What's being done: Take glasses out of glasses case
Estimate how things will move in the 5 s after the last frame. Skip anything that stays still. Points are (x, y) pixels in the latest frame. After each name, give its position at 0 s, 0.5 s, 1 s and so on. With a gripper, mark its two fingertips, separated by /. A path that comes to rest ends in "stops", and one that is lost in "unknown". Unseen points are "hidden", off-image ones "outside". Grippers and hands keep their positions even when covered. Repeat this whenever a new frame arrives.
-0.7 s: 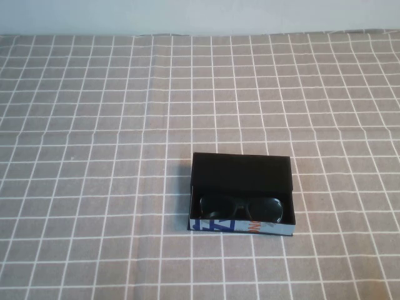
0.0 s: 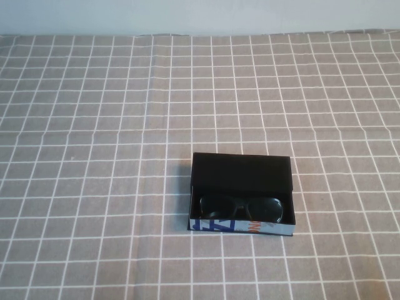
black-framed glasses: (241, 209) (241, 209) (241, 209) (241, 209) (241, 209) (242, 211) (243, 214) (245, 212) (249, 204) (321, 203) (374, 207)
robot's right gripper: outside outside outside outside (359, 133)/(359, 133) (274, 178)/(274, 178) (245, 215)/(248, 196) (240, 219)/(243, 201) (238, 206)/(239, 202) (250, 142)/(254, 140) (383, 215)/(388, 214)

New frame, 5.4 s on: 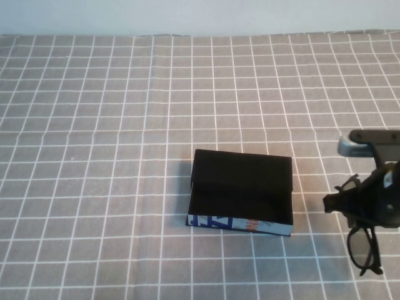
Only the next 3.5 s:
black-framed glasses: (359, 225) (344, 236) stops
robot's right gripper: (358, 222)/(364, 222) (340, 207)/(362, 207) outside outside outside outside outside outside

